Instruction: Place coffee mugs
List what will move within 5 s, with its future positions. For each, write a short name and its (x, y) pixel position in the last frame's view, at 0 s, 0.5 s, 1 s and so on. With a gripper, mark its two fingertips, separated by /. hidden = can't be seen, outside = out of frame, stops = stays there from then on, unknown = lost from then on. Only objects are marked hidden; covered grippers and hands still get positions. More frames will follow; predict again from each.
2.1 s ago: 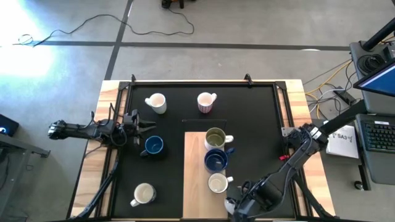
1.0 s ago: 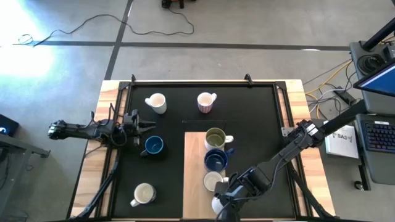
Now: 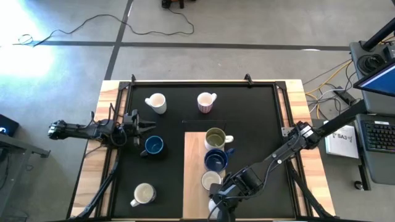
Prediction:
right gripper: (223, 208)/(225, 210) (222, 208)/(224, 211) (222, 208)/(224, 211) (222, 208)/(224, 211) (221, 208)/(225, 211) (220, 205)/(227, 210) (222, 198)/(230, 202) (226, 184)/(234, 188) (222, 180)/(229, 185) (218, 177)/(225, 182) (216, 176)/(223, 181)

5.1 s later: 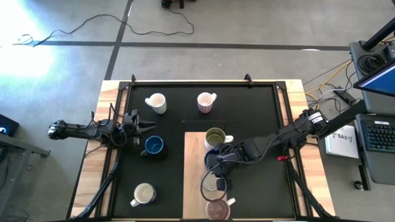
right gripper: (215, 176)/(222, 181) (216, 176)/(221, 181) (217, 177)/(220, 179) (218, 178)/(221, 180) (220, 178)/(222, 181) (221, 179)/(224, 181) (221, 177)/(226, 181) (223, 165)/(229, 170) (231, 134)/(233, 140) (235, 120)/(236, 127) (238, 118)/(239, 125)

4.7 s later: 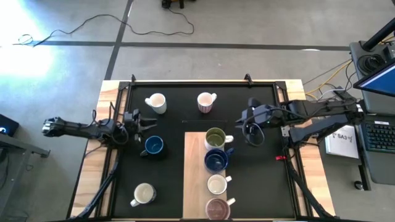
tall white mug: (157, 103) (157, 103) (157, 103) (157, 103) (157, 103) (158, 103) (164, 107) (173, 123) (180, 138) (186, 137) (190, 137)
left gripper: (157, 120)/(157, 125) (158, 116)/(158, 120) (158, 109)/(157, 115) (158, 105)/(157, 112) (158, 104)/(157, 111) (159, 105)/(158, 109) (163, 108)/(162, 110) (171, 124)/(169, 126) (178, 139)/(177, 142) (185, 141)/(184, 143) (189, 141)/(189, 144)
right gripper: (235, 121)/(236, 127) (240, 117)/(241, 123) (246, 112)/(248, 118) (252, 109)/(254, 116) stops

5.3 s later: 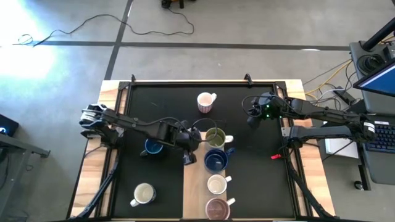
left gripper: (191, 141)/(190, 144) (191, 139)/(191, 147) (185, 126)/(183, 135) (186, 114)/(181, 121) (188, 103)/(180, 108) (197, 104)/(190, 109) (203, 102)/(196, 106) (204, 101)/(198, 106) (203, 102)/(199, 105) (201, 103)/(199, 105) (200, 103)/(197, 105)

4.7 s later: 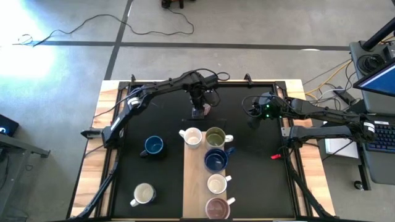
red and white patterned mug: (203, 105) (201, 106) (197, 109) (191, 107) (178, 113) (166, 119) (155, 122) (151, 122) (146, 122) stops
left gripper: (201, 103)/(198, 105) (199, 104)/(197, 105) (196, 105)/(194, 107) (190, 105)/(188, 107) (177, 111)/(175, 113) (165, 117)/(162, 119) (154, 121)/(152, 123) (151, 122)/(148, 124) (148, 123)/(145, 124) stops

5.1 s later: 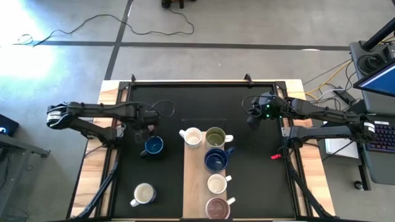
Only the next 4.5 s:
red and white patterned mug: (146, 123) (147, 123) (150, 121) (157, 121) (166, 129) (175, 150) (184, 154) (191, 158) stops
left gripper: (145, 124)/(143, 126) (146, 124)/(143, 126) (149, 122)/(146, 124) (155, 121)/(152, 123) (162, 129)/(160, 131) (172, 153)/(170, 155) (182, 159)/(180, 161) (189, 163)/(188, 165) stops

